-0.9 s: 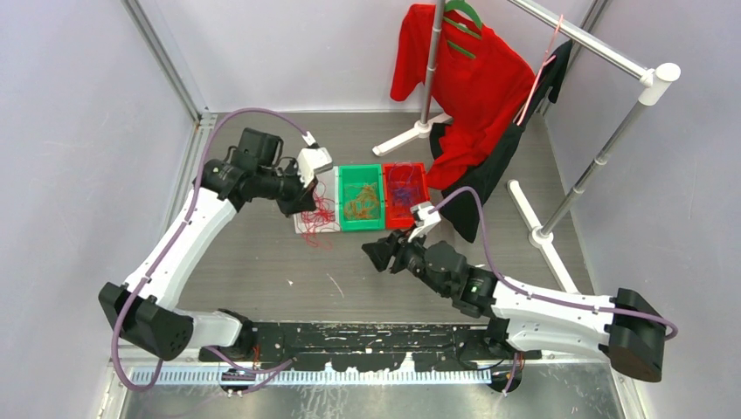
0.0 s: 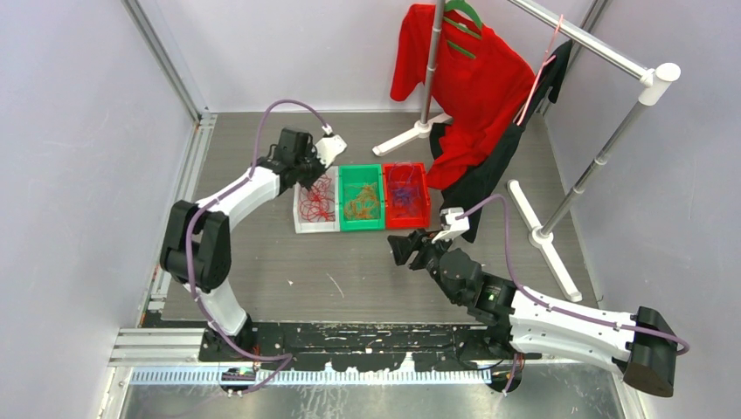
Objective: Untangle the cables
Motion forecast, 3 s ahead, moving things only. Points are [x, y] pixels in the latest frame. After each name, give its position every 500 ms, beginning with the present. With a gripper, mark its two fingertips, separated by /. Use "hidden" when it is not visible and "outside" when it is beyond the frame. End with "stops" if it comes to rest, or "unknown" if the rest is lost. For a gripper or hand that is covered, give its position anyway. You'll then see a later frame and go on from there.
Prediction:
robot's left gripper: [317, 175]/[317, 176] [307, 165]/[327, 188] [247, 148]/[279, 166] [243, 236]/[270, 236] [244, 209]/[271, 208] [253, 205]/[283, 207] [252, 203]/[282, 205]
robot's right gripper: [390, 236]/[409, 234] [392, 238]/[418, 236] [418, 221]/[455, 222] [491, 211]/[524, 229] [496, 212]/[526, 228] [483, 202]/[513, 214] [482, 200]/[512, 211]

